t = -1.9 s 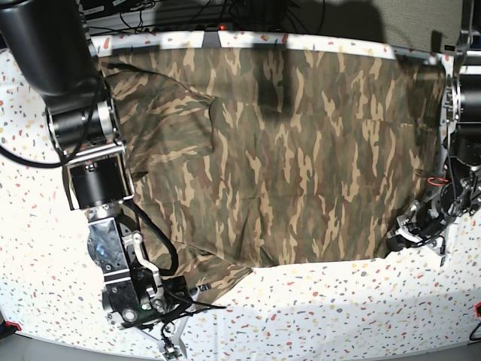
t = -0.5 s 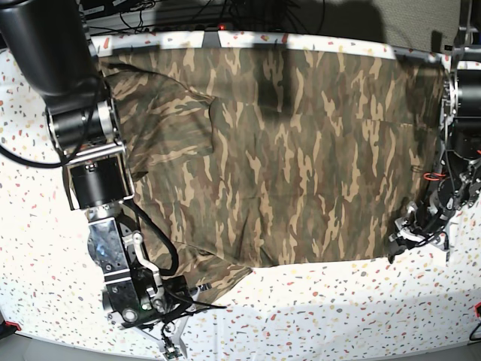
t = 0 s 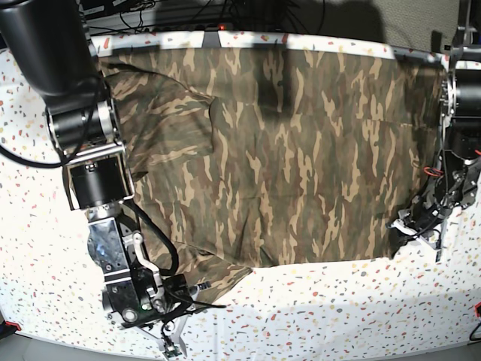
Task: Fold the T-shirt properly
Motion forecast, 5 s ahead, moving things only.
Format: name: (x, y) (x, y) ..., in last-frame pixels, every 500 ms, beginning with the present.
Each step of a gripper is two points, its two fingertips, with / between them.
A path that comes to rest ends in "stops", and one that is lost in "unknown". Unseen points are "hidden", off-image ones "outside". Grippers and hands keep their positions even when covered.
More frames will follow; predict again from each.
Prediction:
camouflage T-shirt: (248, 159) (248, 159) (248, 159) (248, 159) (248, 159) (248, 160) (250, 161) (252, 162) (251, 159) (246, 148) (239, 135)
robot's left gripper: (393, 242)/(392, 242) (392, 241)/(392, 241) (392, 240)/(392, 240) (392, 241)/(391, 241) (392, 241)/(391, 241) (392, 241)/(391, 241) (398, 247)/(398, 247) (425, 241)/(425, 241) (411, 223)/(411, 223) (439, 194)/(439, 194) (438, 163)/(438, 163)
robot's right gripper: (185, 306)/(168, 314) (157, 303)/(141, 311) (100, 266)/(88, 263) (96, 224)/(78, 221) (108, 221)/(100, 219) (106, 221)/(105, 221) (102, 238)/(101, 238) (103, 232)/(103, 232) (108, 214)/(107, 214) (98, 205)/(97, 205) (66, 198)/(65, 198)

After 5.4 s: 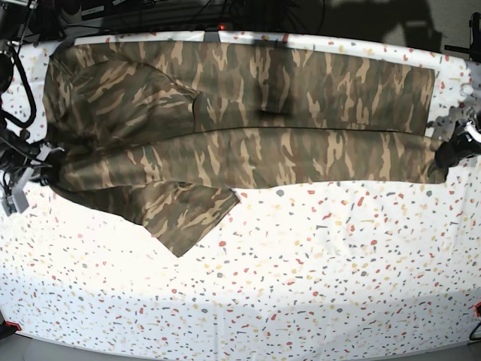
robot's left gripper: (437, 159)/(437, 159) (440, 150)/(431, 149) (427, 154)/(420, 154) (387, 142)/(380, 143) (382, 131)/(376, 133) stops
robot's right gripper: (61, 187)/(60, 188) (73, 153)/(55, 162) (94, 222)/(75, 228) (138, 268)/(120, 270) (159, 241)/(142, 246) (155, 234)/(155, 234) (169, 256)/(169, 256) (163, 178)/(162, 178) (127, 137)/(127, 137) (179, 160)/(166, 188) (217, 142)/(211, 167)

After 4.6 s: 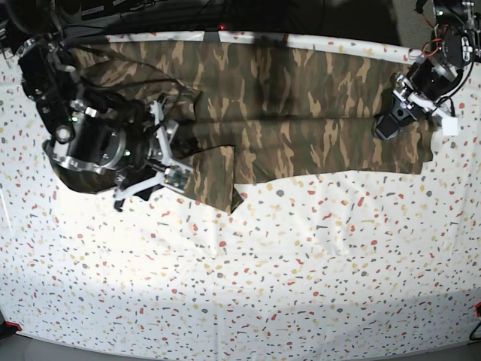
camouflage T-shirt: (232, 115) (232, 115) (234, 113) (235, 109) (236, 105) stops
robot's left gripper: (382, 131)/(376, 132) (382, 131)/(376, 132) (382, 130)/(376, 132) (382, 131)/(376, 132) (372, 128)/(365, 130) (370, 129)/(364, 131) (370, 129)/(364, 131) (370, 129)/(364, 131) (370, 129)/(364, 131) (370, 129)/(364, 131) (368, 125)/(360, 126)
robot's right gripper: (191, 151)/(181, 179) (219, 144)/(217, 154) (230, 138)/(230, 138) (180, 56)/(180, 56) (163, 25)/(163, 26) (172, 15)/(172, 16) (187, 58)/(187, 58) (171, 115)/(171, 116) (127, 140)/(127, 140) (120, 134)/(111, 141) (140, 138)/(120, 150)

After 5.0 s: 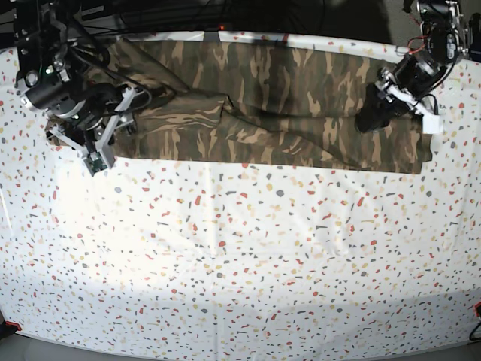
camouflage T-shirt: (237, 105) (240, 117) (240, 134) (241, 150) (244, 158) (242, 159) (239, 168) (234, 184) (231, 191) (231, 192) (236, 189)
robot's left gripper: (368, 125)/(360, 126) (370, 117)/(361, 115) (340, 164)/(332, 162) (348, 173)/(340, 171) (361, 194)/(352, 192) (384, 166)/(371, 163) (370, 134)/(358, 134) (366, 176)/(355, 175) (369, 180)/(358, 178) (376, 174)/(366, 173) (384, 167)/(374, 165)
robot's right gripper: (140, 138)/(120, 150) (146, 123)/(129, 129) (145, 152)/(128, 155) (147, 157)/(130, 161) (142, 180)/(125, 182) (141, 180)/(124, 182) (141, 181)/(124, 183) (140, 187)/(124, 189) (138, 207)/(121, 209) (118, 209)/(102, 212) (144, 218)/(128, 224)

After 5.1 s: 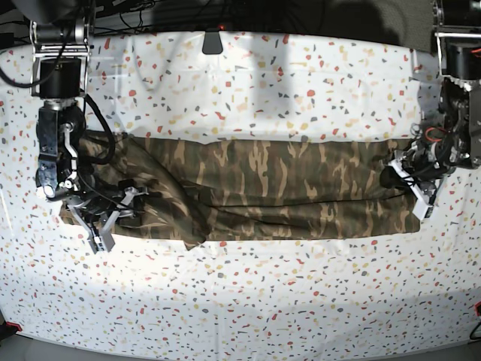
camouflage T-shirt: (238, 189) (257, 178) (257, 178) (257, 178) (258, 177) (258, 177) (258, 177) (258, 177) (258, 177) (259, 177) (254, 178)
robot's left gripper: (390, 159)/(381, 157) (424, 141)/(414, 137) (424, 155)/(414, 150) (424, 155)/(414, 150) (430, 173)/(419, 168) (469, 232)/(458, 228) (459, 240)/(441, 235) (459, 201)/(447, 206) (448, 174)/(438, 179) (418, 176)/(409, 182) (414, 180)/(412, 182)
robot's right gripper: (146, 219)/(130, 224) (189, 211)/(176, 220) (225, 264)/(208, 273) (259, 204)/(244, 212) (278, 254)/(260, 269) (261, 263)/(242, 277) (177, 212)/(156, 221) (181, 150)/(160, 161) (185, 146)/(164, 157) stops

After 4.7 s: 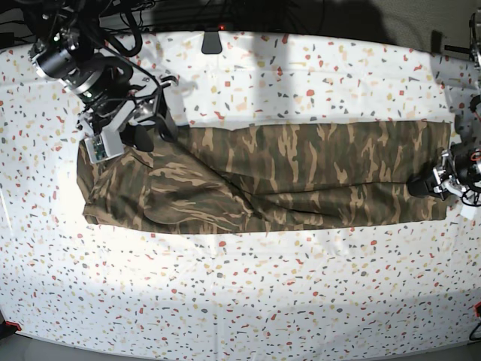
camouflage T-shirt: (259, 177) (252, 179) (246, 180) (237, 182) (224, 182) (212, 183) (207, 182) (202, 182) (198, 182) (202, 183) (227, 194)
robot's left gripper: (418, 177)/(409, 183) (412, 181)/(411, 181) (398, 185)/(397, 186) (382, 205)/(381, 205) (328, 230)/(327, 230) (284, 209)/(283, 209) (257, 209)/(255, 209) (225, 208)/(204, 200) (226, 252)/(206, 237) (275, 217)/(256, 206) (327, 222)/(311, 216)
robot's right gripper: (182, 144)/(161, 156) (182, 142)/(161, 154) (185, 161)/(164, 173) (184, 168)/(162, 180) (184, 168)/(162, 181) (184, 168)/(162, 181) (184, 168)/(162, 181) (183, 169)/(162, 182) (183, 172)/(162, 184) (181, 176)/(160, 188) (144, 205)/(123, 213)

